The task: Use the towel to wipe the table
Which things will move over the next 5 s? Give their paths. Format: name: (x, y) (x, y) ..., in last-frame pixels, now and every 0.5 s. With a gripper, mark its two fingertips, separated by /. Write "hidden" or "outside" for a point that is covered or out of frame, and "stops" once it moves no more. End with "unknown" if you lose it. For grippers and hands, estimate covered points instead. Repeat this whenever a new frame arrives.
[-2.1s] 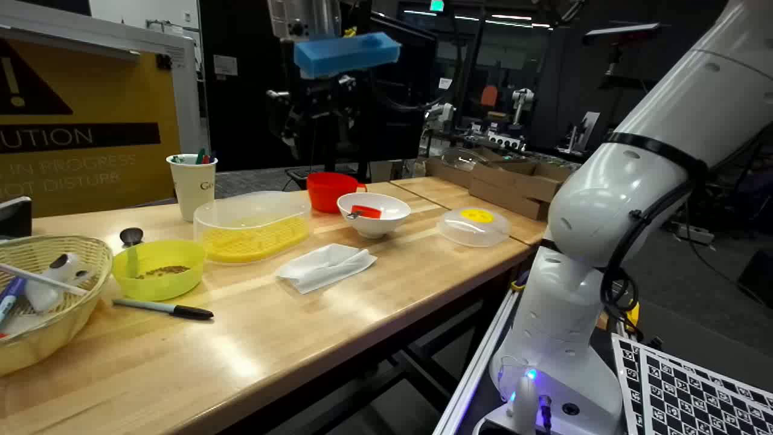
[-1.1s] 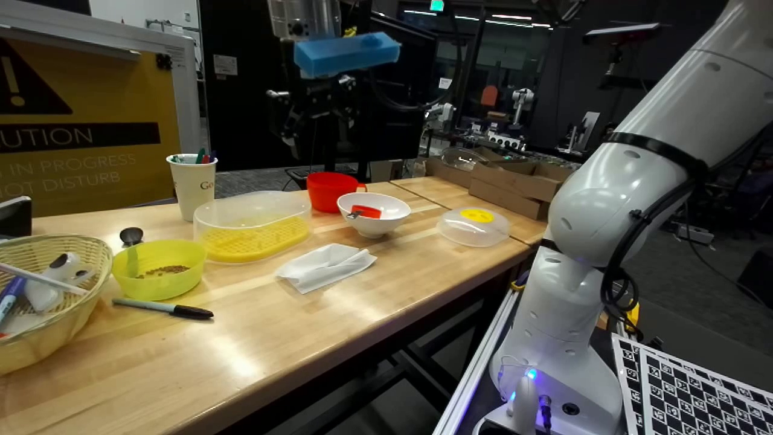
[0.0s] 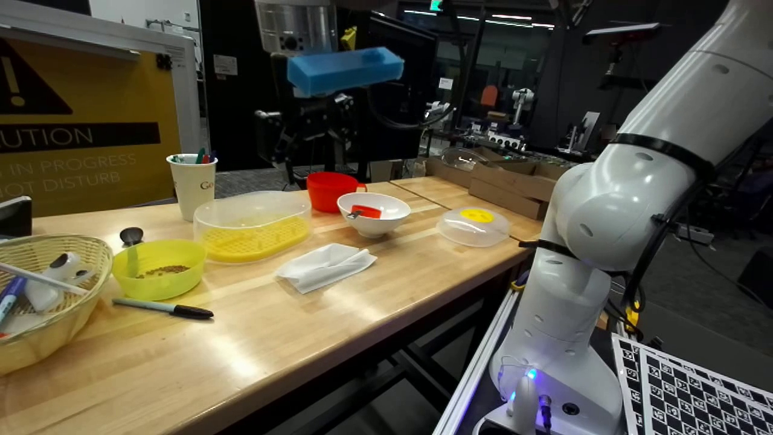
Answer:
gripper: (339, 164)/(292, 181) (340, 184)/(291, 203) (344, 196)/(300, 214) (362, 205)/(324, 224) (359, 216)/(322, 237) (357, 229)/(322, 253) (359, 246)/(326, 272) (357, 254)/(324, 281) (349, 252)/(314, 279) (342, 260)/(308, 286) (331, 266)/(307, 283)

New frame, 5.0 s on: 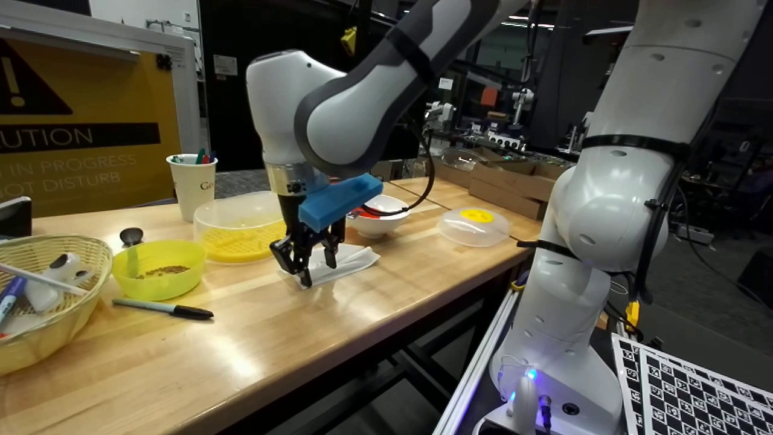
white paper towel: (331, 263) (342, 261) (345, 263) (340, 266) (329, 272) (314, 276) (300, 280) (301, 282) (315, 273) (326, 266) (337, 258)
gripper: (331, 266)/(307, 283) (320, 274)/(317, 276) (318, 275)/(318, 275) (311, 278)/(311, 278) (301, 283)/(301, 283) (286, 286)/(286, 286) (272, 290)/(271, 290) (273, 293)/(273, 293) (284, 284)/(284, 284) (301, 270)/(301, 270) (313, 260)/(312, 260)

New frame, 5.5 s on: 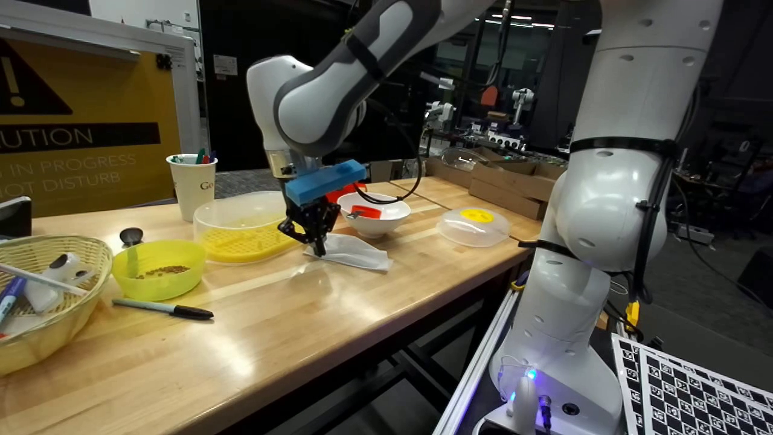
white paper towel: (348, 251) (348, 252) (335, 261) (323, 269) (313, 276) (307, 277) (302, 278) (308, 272) (323, 262) (335, 254) (345, 249)
gripper: (320, 254)/(320, 254) (321, 253)/(321, 253) (307, 264)/(307, 265) (290, 283)/(290, 283) (280, 293)/(279, 294) (269, 297)/(269, 298) (267, 294)/(267, 295) (281, 278)/(280, 278) (298, 269)/(298, 269) (311, 258)/(311, 258) (320, 252)/(320, 252)

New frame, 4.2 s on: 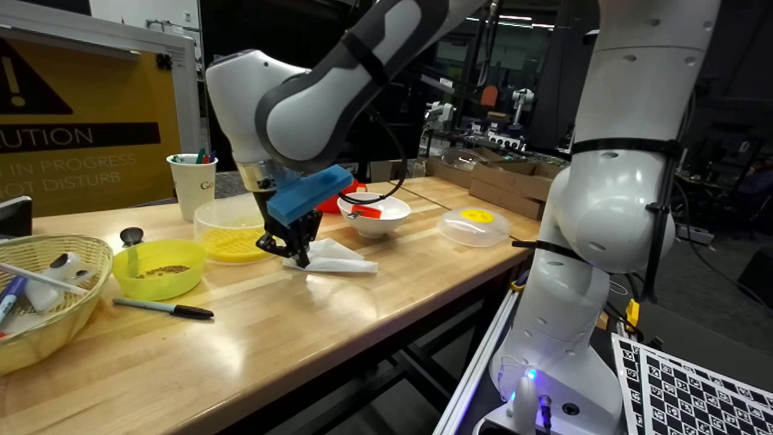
white paper towel: (329, 257) (339, 252) (346, 248) (345, 248) (343, 249) (343, 249) (343, 249) (342, 249) (339, 250) (333, 251) (331, 251)
gripper: (303, 265)/(303, 265) (315, 255)/(315, 256) (322, 250)/(322, 251) (326, 248)/(319, 251) (327, 246)/(317, 251) (327, 246)/(317, 251) (327, 246)/(317, 251) (327, 246)/(317, 251) (330, 243)/(312, 252) (334, 233)/(299, 250) (334, 228)/(298, 245)

